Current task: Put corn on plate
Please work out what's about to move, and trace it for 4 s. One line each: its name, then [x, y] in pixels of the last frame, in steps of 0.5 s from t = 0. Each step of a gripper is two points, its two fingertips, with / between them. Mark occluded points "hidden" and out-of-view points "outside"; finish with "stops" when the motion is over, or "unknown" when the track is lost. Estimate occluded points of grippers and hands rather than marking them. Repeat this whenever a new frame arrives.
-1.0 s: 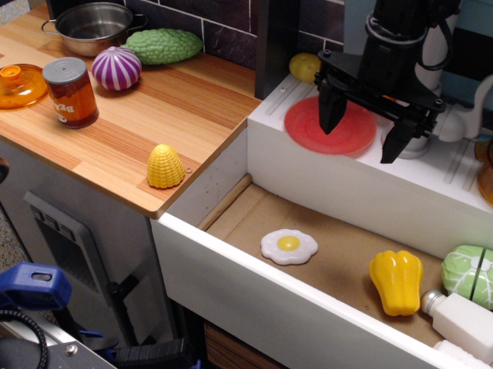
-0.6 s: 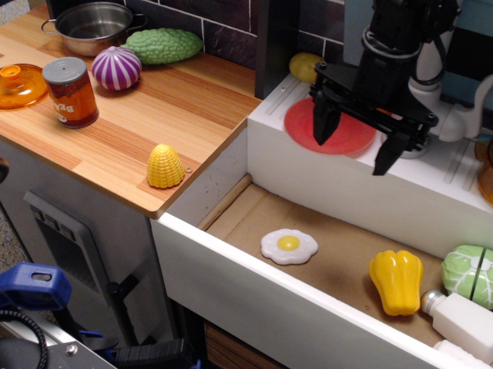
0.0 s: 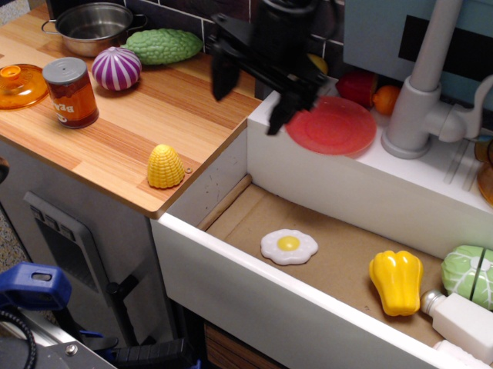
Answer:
yellow toy corn: [166, 167] [166, 167] [166, 167] [166, 167] [166, 167] [174, 159] [235, 133] [314, 100] [330, 107]
black robot gripper: [217, 100]/[271, 135] [180, 113]/[231, 146] [144, 149]/[193, 180] [135, 142]/[182, 175] [134, 158]/[180, 186] [153, 161]/[185, 183] [217, 131]/[246, 157] [296, 98]/[324, 124] [314, 95]/[350, 129]

